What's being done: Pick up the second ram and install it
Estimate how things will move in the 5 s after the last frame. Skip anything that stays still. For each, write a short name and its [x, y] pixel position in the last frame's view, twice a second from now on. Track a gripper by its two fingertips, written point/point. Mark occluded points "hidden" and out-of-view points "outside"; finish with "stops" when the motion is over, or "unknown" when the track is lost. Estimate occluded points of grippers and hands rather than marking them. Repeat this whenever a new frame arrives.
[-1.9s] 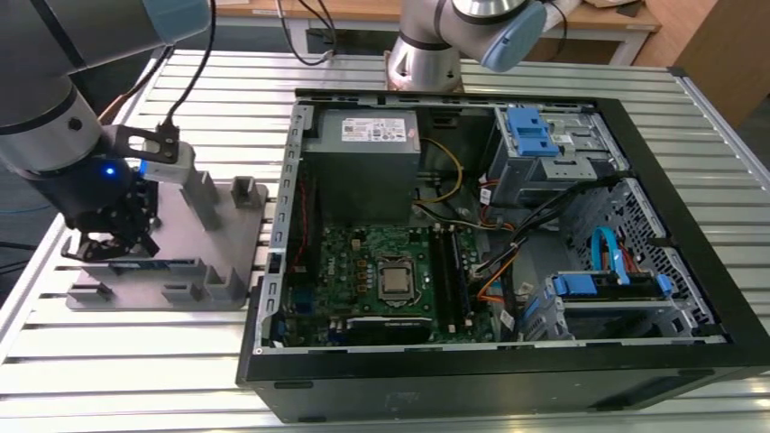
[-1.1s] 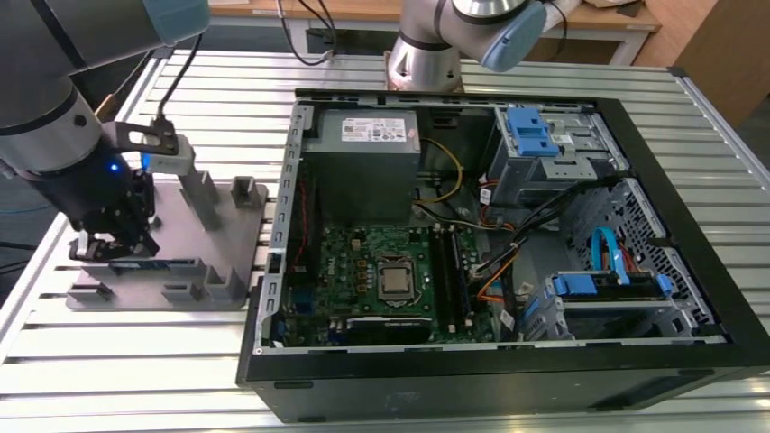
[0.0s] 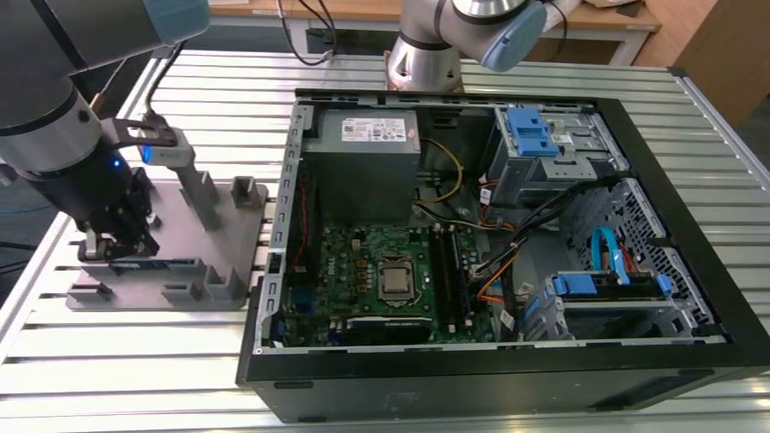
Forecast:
gripper: [148, 252]/[148, 252] [148, 252]/[148, 252] [148, 252]/[148, 252] [148, 252]/[148, 252] [148, 252]/[148, 253] [150, 246]/[147, 260] [152, 247]/[147, 261] [149, 251]/[143, 265] [146, 255]/[141, 268] [151, 257]/[145, 271] [152, 258]/[147, 271]

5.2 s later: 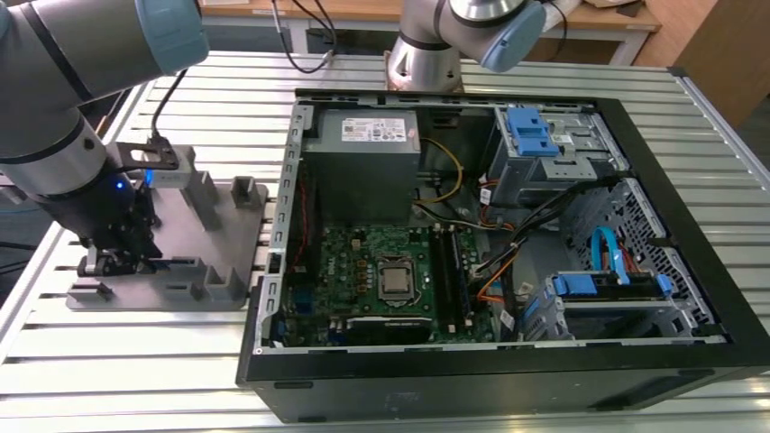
RAM stick: [141, 265] [141, 264] [141, 263] [141, 263] [141, 263] [140, 263] [137, 260] [134, 257] [132, 254] [129, 251] [126, 248]
gripper: [152, 258]/[147, 271] [151, 260]/[148, 269] [150, 263]/[149, 266] [150, 263]/[149, 266] [150, 263]/[149, 266] [150, 262]/[149, 265] [147, 259]/[146, 261] [144, 256]/[143, 258] [142, 253]/[141, 256] [140, 250]/[139, 253] [137, 246]/[136, 249]

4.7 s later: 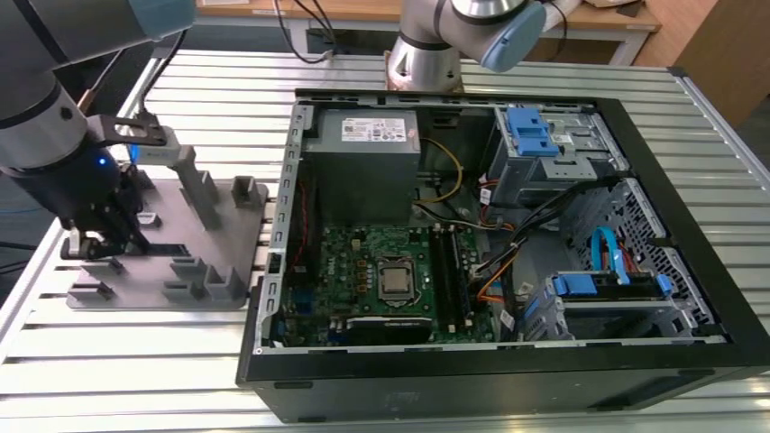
RAM stick: [128, 250] [124, 246] [121, 242] [118, 238] [114, 234] [109, 229] [106, 224] [102, 220] [99, 216] [96, 212] [92, 207]
gripper: [139, 249]/[138, 252] [135, 245]/[134, 247] [133, 241]/[131, 244] [130, 237]/[128, 240] [126, 233]/[125, 236] [122, 228]/[121, 231] [119, 224]/[118, 227] [116, 220]/[114, 223] [113, 216]/[111, 219] [109, 212]/[107, 215] [105, 207]/[104, 210]

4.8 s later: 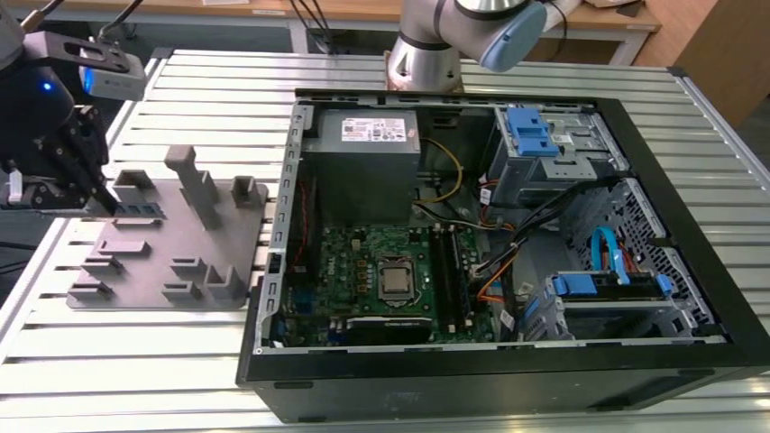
RAM stick: [94, 209] [90, 204] [85, 198] [81, 193] [77, 188] [72, 182] [68, 176] [63, 170] [58, 164] [54, 158] [49, 152]
gripper: [107, 209]/[105, 212] [102, 203]/[101, 206] [97, 197]/[96, 200] [93, 192]/[92, 195] [89, 187]/[87, 190] [85, 182]/[83, 184] [80, 176]/[78, 179] [75, 170]/[73, 173] [69, 162]/[67, 165] [62, 154]/[60, 157] [59, 149]/[57, 152]

